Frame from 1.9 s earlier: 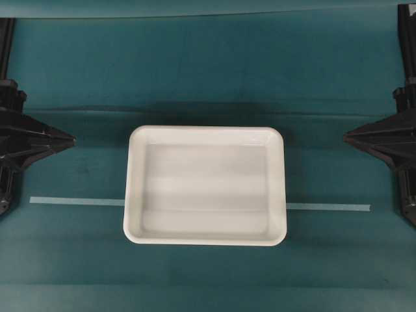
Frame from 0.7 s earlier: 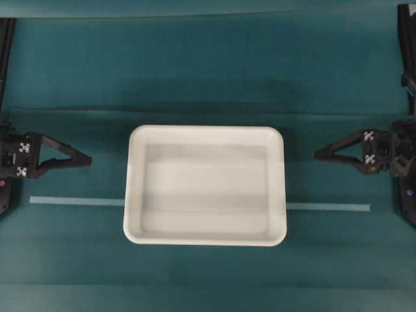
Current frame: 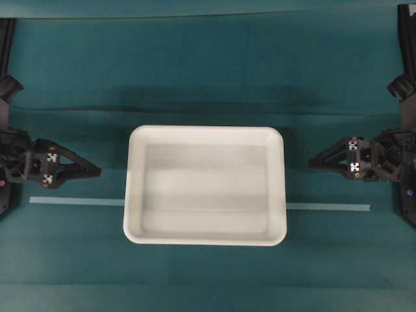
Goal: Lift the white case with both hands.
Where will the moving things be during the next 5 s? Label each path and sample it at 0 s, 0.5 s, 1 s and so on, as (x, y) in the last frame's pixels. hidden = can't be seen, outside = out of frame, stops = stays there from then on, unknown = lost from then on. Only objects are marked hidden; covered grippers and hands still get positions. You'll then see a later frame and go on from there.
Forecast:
white rectangular case: (205, 185) (205, 185) (205, 185) (205, 185) (205, 185) (205, 185) (205, 185) (204, 183) (204, 181) (206, 179) (208, 177)
robot's left gripper: (95, 170) (103, 172) (114, 178) (131, 181) (133, 181) (133, 182) (132, 183) (133, 182) (131, 178) (129, 169) (121, 168)
robot's right gripper: (321, 162) (311, 169) (298, 179) (289, 180) (284, 179) (283, 179) (284, 184) (281, 184) (282, 175) (289, 175) (294, 173)

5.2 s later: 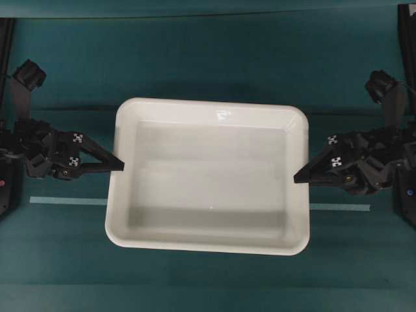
white rectangular case: (209, 176) (220, 166) (224, 161) (226, 152) (227, 147) (228, 148) (227, 152) (221, 164) (213, 170) (209, 174) (207, 178)
robot's left gripper: (122, 168) (121, 160) (120, 151) (112, 138) (109, 137) (108, 137) (110, 138) (124, 153) (126, 167) (126, 165) (123, 172)
robot's right gripper: (301, 172) (324, 157) (335, 152) (349, 142) (356, 134) (356, 135) (356, 135) (325, 159) (304, 166) (297, 174) (289, 178)

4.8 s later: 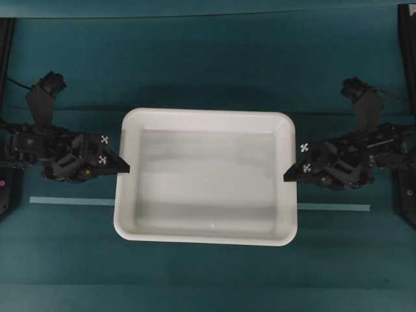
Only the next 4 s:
robot's left gripper: (122, 172) (124, 174) (126, 179) (129, 180) (129, 181) (130, 181) (130, 179) (109, 165) (90, 153)
robot's right gripper: (293, 175) (287, 180) (287, 181) (287, 183) (286, 182) (288, 181) (292, 178) (308, 156) (328, 137)

